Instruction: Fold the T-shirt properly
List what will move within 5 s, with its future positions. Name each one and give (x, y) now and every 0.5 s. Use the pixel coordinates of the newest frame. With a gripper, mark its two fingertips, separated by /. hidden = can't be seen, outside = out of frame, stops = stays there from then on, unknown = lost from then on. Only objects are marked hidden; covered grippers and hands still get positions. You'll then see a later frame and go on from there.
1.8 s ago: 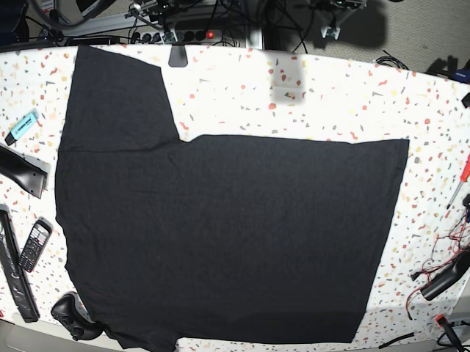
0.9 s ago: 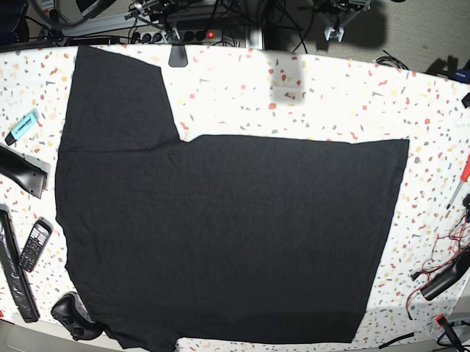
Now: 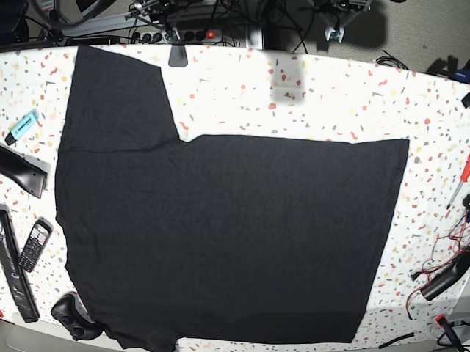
robot's left gripper: (328, 20)/(320, 19) (337, 2)/outside (375, 1)/outside (405, 49)/(395, 42) (417, 144)/(403, 130) (397, 155)/(388, 140) (393, 171)/(385, 157) (387, 170)/(382, 158) (396, 169)/(393, 162) (395, 149)/(392, 139) (383, 158)/(379, 147)
robot's right gripper: (177, 21)/(175, 22) outside outside (114, 45)/(112, 46) (58, 94)/(56, 95) (52, 113)/(50, 113) stops

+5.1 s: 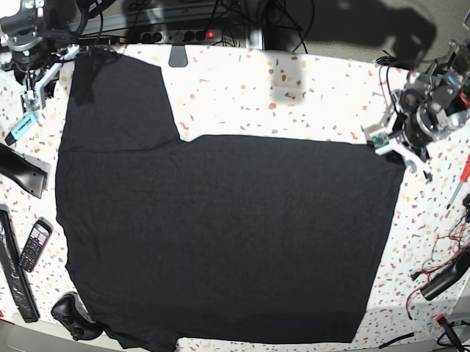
black T-shirt: (210, 223) (209, 224) (208, 225) (208, 225) (208, 226) (208, 226) (208, 226) (209, 228) (209, 229) (211, 219) (216, 200)
robot's left gripper: (386, 161)/(382, 150) (394, 169)/(388, 155) (391, 174)/(386, 160) (388, 161)/(387, 160) (383, 160)/(383, 159) (379, 160)/(379, 159) (379, 161)/(378, 159) (379, 161)/(378, 159) (379, 161)/(378, 159) (382, 159)/(381, 158) (402, 129)/(401, 128)
robot's right gripper: (51, 109)/(49, 110) (53, 106)/(51, 106) (59, 98)/(51, 101) (59, 98)/(51, 101) (59, 99)/(49, 107) (54, 91)/(46, 99) (82, 96)/(69, 116) (89, 101)/(76, 121) (96, 107)/(96, 108) (90, 100)/(90, 100) (73, 77)/(73, 77)

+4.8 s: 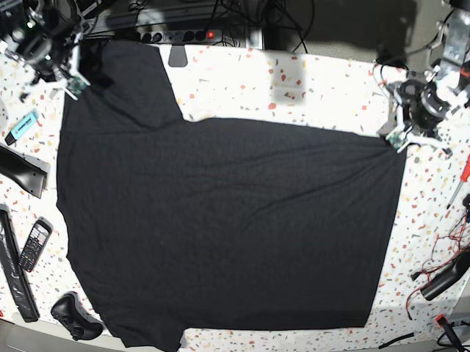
black T-shirt: (214, 207) (218, 192) (223, 177) (227, 189) (228, 200) (227, 207) (226, 210) (226, 216) stops
robot's left gripper: (390, 143)/(389, 142) (403, 113)/(402, 112) (406, 100)/(405, 99) (428, 132)/(427, 131) (423, 153)/(422, 152) (425, 171)/(424, 171) (420, 164)/(419, 163) (424, 169)/(423, 169) (436, 178)/(427, 170) (416, 185)/(415, 185) (396, 174)/(396, 174)
robot's right gripper: (81, 85)/(81, 86) (74, 58)/(73, 58) (84, 28)/(84, 29) (72, 74)/(72, 74) (61, 134)/(60, 134) (84, 155)/(83, 155) (76, 173)/(76, 173) (69, 178)/(69, 178) (70, 171)/(60, 176) (61, 183)/(60, 183) (84, 162)/(84, 162)

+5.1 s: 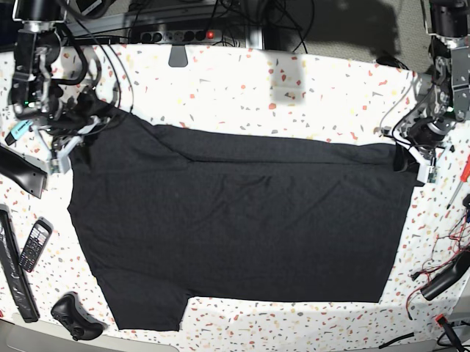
black T-shirt: (226, 216) (227, 213) (221, 179) (218, 161) (221, 156) stops
robot's left gripper: (396, 171)/(396, 171) (393, 148)/(392, 148) (392, 109)/(392, 109) (396, 98)/(396, 98) (413, 114)/(405, 107) (429, 225)/(416, 220) (414, 262)/(404, 264) (396, 245)/(384, 244) (401, 247)/(389, 246) (383, 243)/(371, 242) (376, 232)/(376, 232)
robot's right gripper: (90, 156)/(90, 156) (91, 127)/(90, 127) (70, 90)/(70, 90) (52, 72)/(52, 73) (30, 104)/(30, 104) (36, 153)/(25, 153) (38, 147)/(28, 147) (41, 137)/(31, 137) stops

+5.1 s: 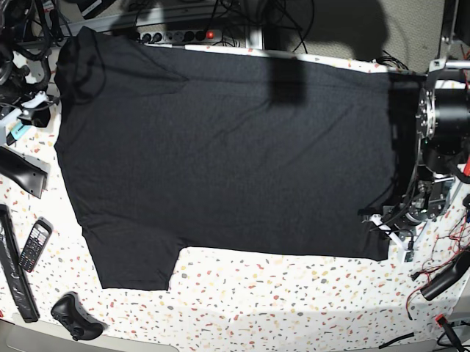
black T-shirt: (223, 155) (223, 155) (223, 155) (223, 155) (223, 155) (223, 155) (222, 156) (221, 158) (223, 144) (225, 131) (225, 125)
robot's left gripper: (376, 233)/(376, 233) (376, 233)/(376, 233) (376, 233)/(375, 233) (376, 233)/(376, 232) (376, 232)/(376, 232) (376, 232)/(376, 232) (376, 234)/(376, 234) (371, 226)/(370, 226) (400, 225)/(399, 225) (419, 210)/(419, 211) (415, 174)/(414, 174)
robot's right gripper: (41, 137)/(31, 137) (51, 181)/(31, 183) (63, 243)/(45, 241) (69, 246)/(53, 243) (84, 230)/(68, 228) (85, 214)/(72, 213) (80, 222)/(79, 222) (80, 233)/(79, 233) (55, 232)/(54, 232) (47, 204)/(46, 204) (51, 160)/(50, 160)

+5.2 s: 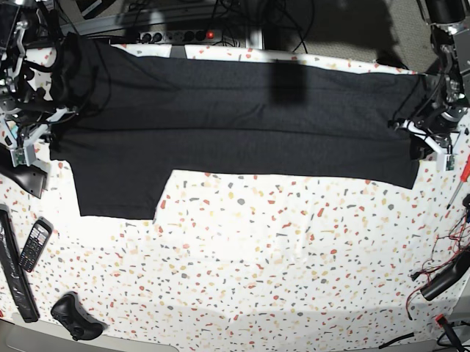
black T-shirt: (224, 123) (224, 123) (224, 122) (224, 122) (224, 123) (225, 122) (227, 119) (229, 116) stops
robot's left gripper: (416, 167)/(415, 167) (426, 171)/(410, 170) (426, 177)/(410, 176) (425, 178)/(409, 176) (425, 178)/(409, 177) (425, 178)/(409, 177) (425, 177)/(409, 176) (425, 177)/(409, 176) (429, 177)/(414, 177) (449, 152)/(437, 153) (437, 128)/(427, 132)
robot's right gripper: (52, 151)/(51, 152) (61, 192)/(48, 193) (95, 225)/(84, 226) (97, 201)/(88, 201) (97, 208)/(97, 208) (127, 206)/(127, 207) (177, 141)/(176, 141) (197, 100)/(197, 100) (210, 97)/(197, 110) (182, 112)/(168, 123) (179, 115)/(165, 125)

